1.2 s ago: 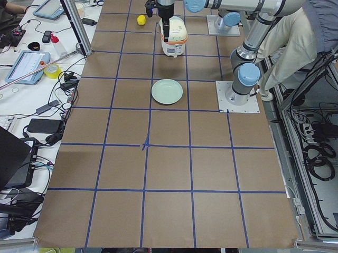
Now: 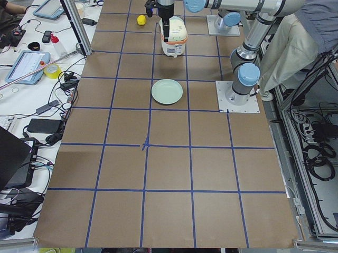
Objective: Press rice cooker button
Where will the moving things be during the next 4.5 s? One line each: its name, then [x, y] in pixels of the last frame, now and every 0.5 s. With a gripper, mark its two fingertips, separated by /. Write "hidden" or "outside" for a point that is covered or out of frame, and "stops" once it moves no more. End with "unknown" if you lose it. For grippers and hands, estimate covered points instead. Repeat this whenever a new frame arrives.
white rice cooker lid: [173, 27] [173, 27] [173, 27] [173, 27] [173, 27] [173, 27] [173, 27] [173, 27] [175, 25] [178, 22]
right gripper: [166, 16]/[166, 15] [166, 16]/[166, 15] [167, 16]/[167, 15] [169, 16]/[169, 15] [171, 18]/[171, 16] [172, 20]/[172, 19] [172, 22]/[172, 21] [172, 22]/[172, 21] [170, 19]/[170, 18] [167, 17]/[167, 16]

